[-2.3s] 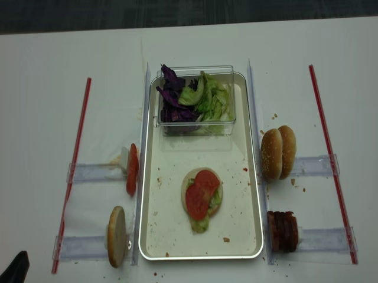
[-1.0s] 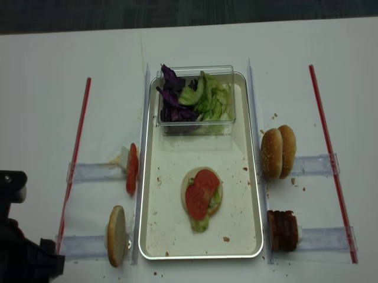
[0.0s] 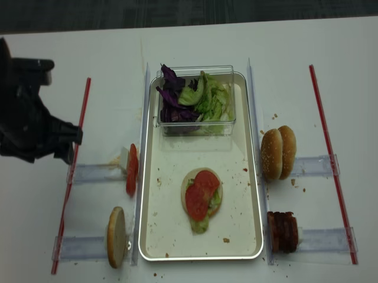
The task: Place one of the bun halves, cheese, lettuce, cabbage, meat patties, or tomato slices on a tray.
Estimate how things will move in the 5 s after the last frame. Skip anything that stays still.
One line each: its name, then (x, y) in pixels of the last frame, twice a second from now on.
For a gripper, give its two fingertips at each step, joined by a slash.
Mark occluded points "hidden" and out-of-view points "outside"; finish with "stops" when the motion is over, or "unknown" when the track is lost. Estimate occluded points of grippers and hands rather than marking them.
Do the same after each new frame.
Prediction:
purple cabbage leaf: (171, 99) (171, 99) (171, 99) (171, 99) hidden hidden hidden hidden hidden (172, 87) (172, 88)
black robot gripper: (31, 162)/(70, 164) (47, 121)/(82, 123) (68, 87)/(100, 89) (119, 88)/(147, 96) (151, 101)/(176, 109) (170, 109)/(191, 118) (171, 113)/(189, 121) (173, 117)/(187, 124) (176, 119)/(185, 123) (174, 99)/(183, 103) (173, 92)/(181, 95)

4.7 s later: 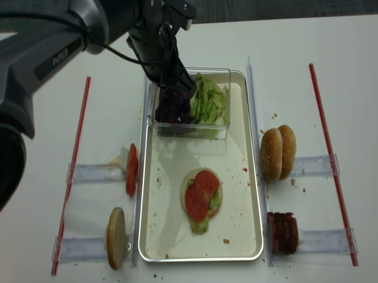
purple cabbage leaf: (172, 87) (171, 89) (168, 112) (158, 135) (175, 164) (186, 175) (197, 186) (202, 189) (204, 188) (205, 185) (206, 181)
black robot gripper: (174, 91)/(182, 94) (172, 93)/(181, 96) (168, 116)/(176, 120) (155, 141)/(164, 144) (175, 168)/(184, 172) (187, 182)/(196, 186) (199, 196)/(208, 201) (201, 201)/(215, 207) (196, 198)/(219, 209) (192, 191)/(219, 204) (166, 163)/(197, 178)

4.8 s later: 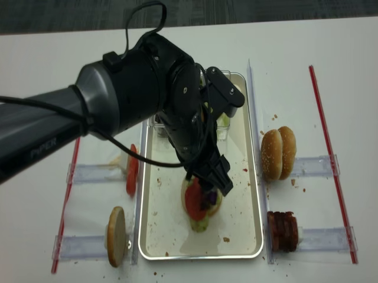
black robot gripper: (188, 179)/(219, 196) (133, 139)/(165, 153) (83, 110)/(114, 119) (50, 114)/(83, 117) (36, 131)/(71, 133) (20, 179)/(59, 179) (4, 242)/(45, 242) (0, 262)/(37, 261) (0, 252)/(27, 247) (0, 254)/(20, 250) (0, 254)/(20, 251)

